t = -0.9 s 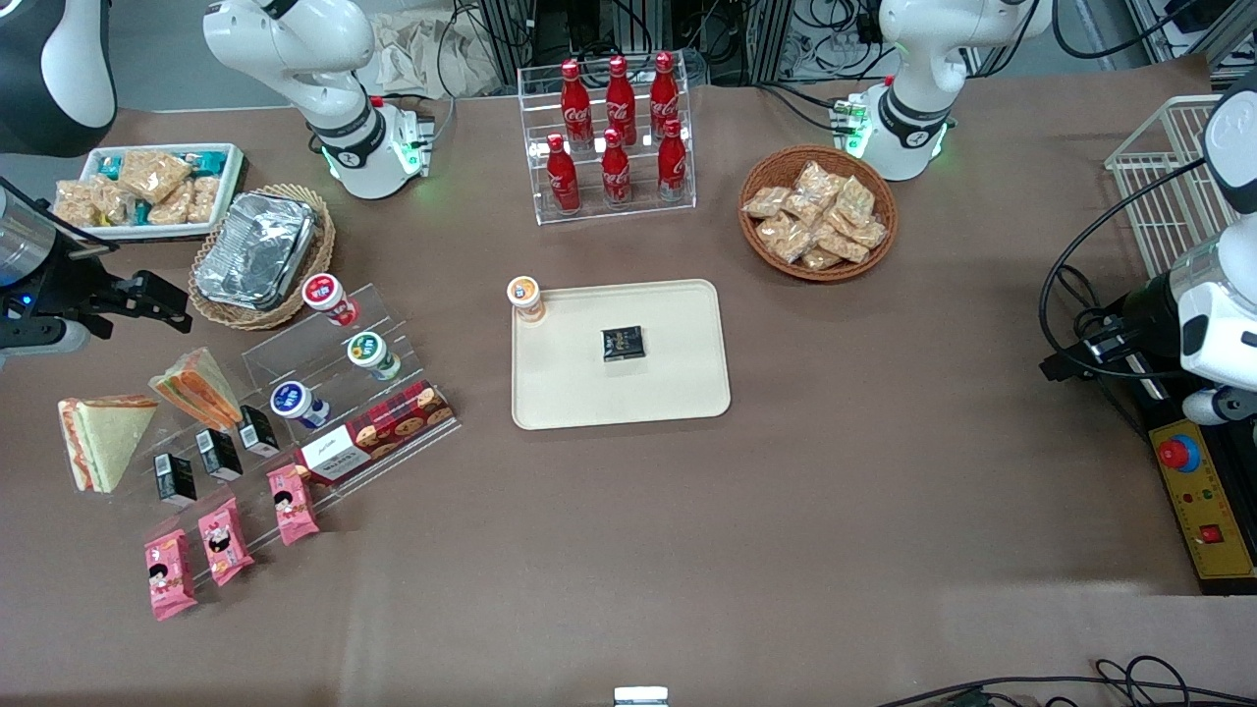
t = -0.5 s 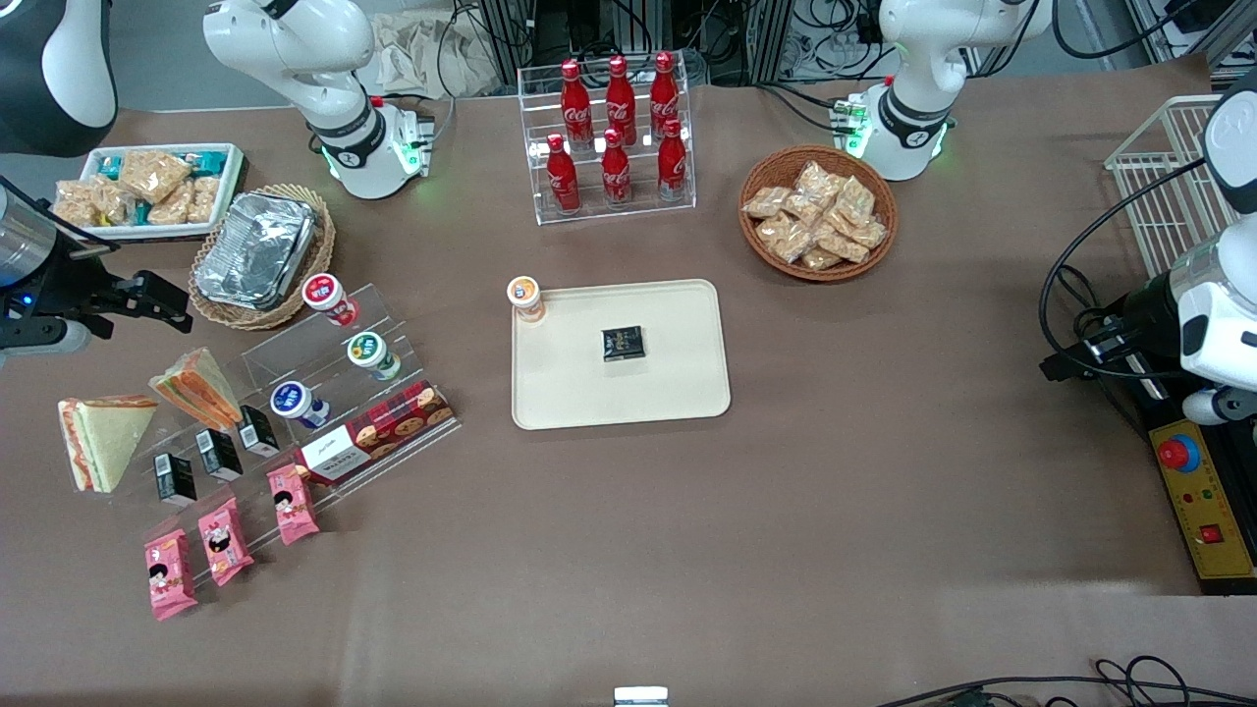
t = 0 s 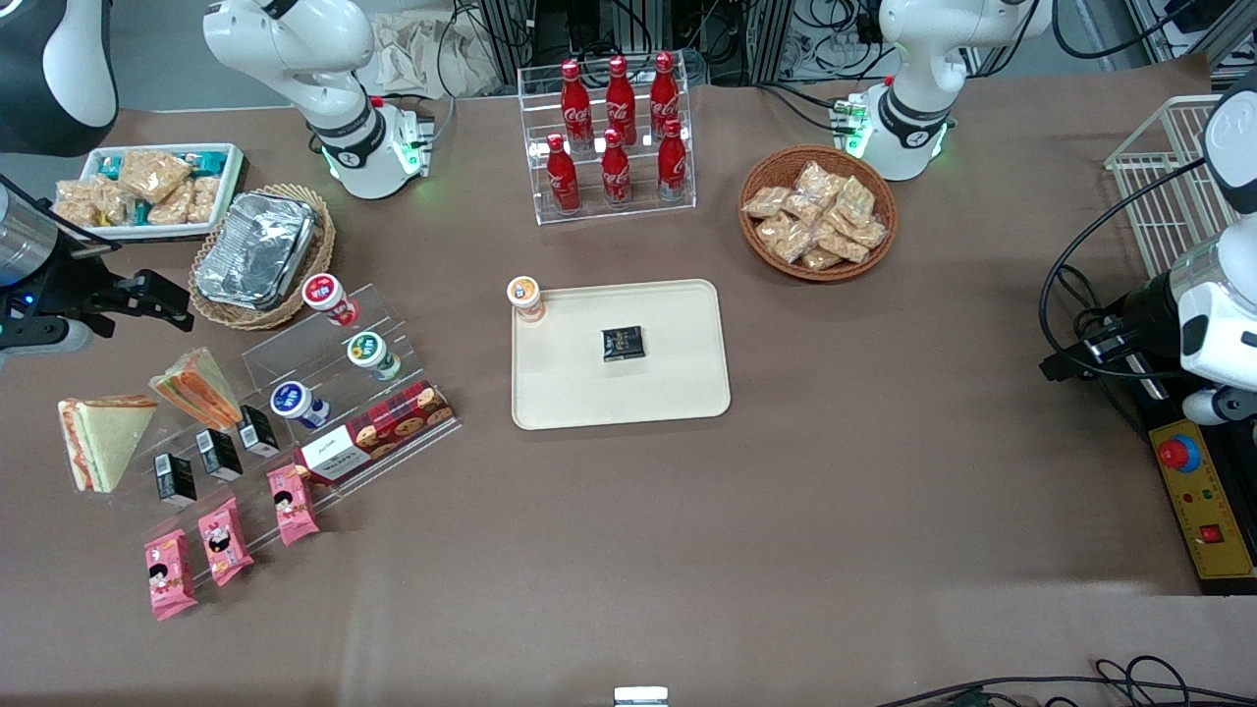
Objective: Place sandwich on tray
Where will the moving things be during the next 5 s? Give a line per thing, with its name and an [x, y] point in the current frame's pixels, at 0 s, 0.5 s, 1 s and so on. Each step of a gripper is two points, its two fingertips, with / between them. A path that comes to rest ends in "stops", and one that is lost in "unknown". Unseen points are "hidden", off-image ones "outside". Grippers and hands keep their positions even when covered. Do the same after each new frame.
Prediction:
wrapped triangular sandwich: [104, 440] [104, 440] [104, 440] [104, 440] [104, 440] [104, 440] [104, 440] [105, 442] [91, 451] [108, 451] [283, 423]
gripper: [116, 331]/[188, 325] [97, 328]/[168, 326] [2, 336]/[72, 341] outside/[55, 354] [36, 385]/[97, 393] [58, 395]/[114, 406] [84, 403]/[124, 411] [112, 412]/[126, 415] [81, 418]/[95, 418] [77, 421]/[92, 413] [245, 415]/[254, 403]

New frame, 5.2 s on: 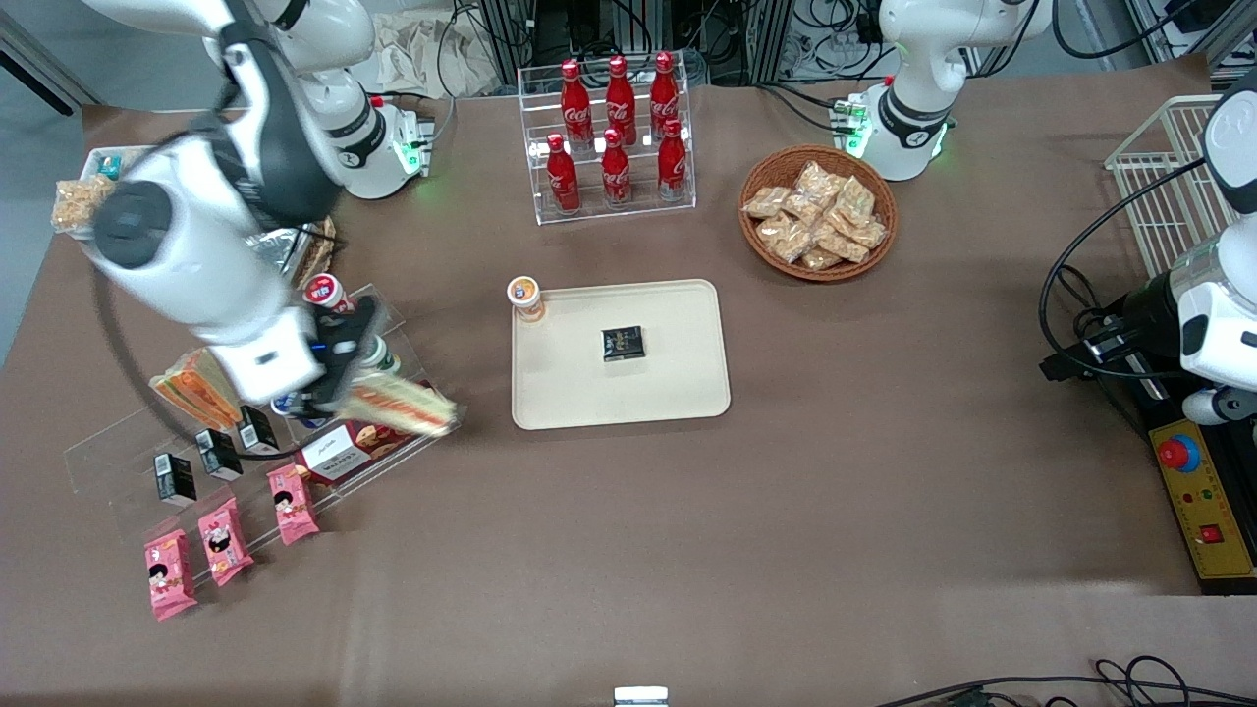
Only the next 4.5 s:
wrapped triangular sandwich: [399, 405] [510, 387] [573, 383] [621, 380] stops
gripper: [355, 399]/[360, 387] [511, 394]/[511, 382] [579, 398]/[578, 388] [591, 389]/[590, 379] [589, 382]/[591, 369] [585, 399]/[587, 356] [523, 414]/[534, 361] [338, 448]/[380, 394] [223, 423]/[290, 392] [117, 408]/[186, 400]

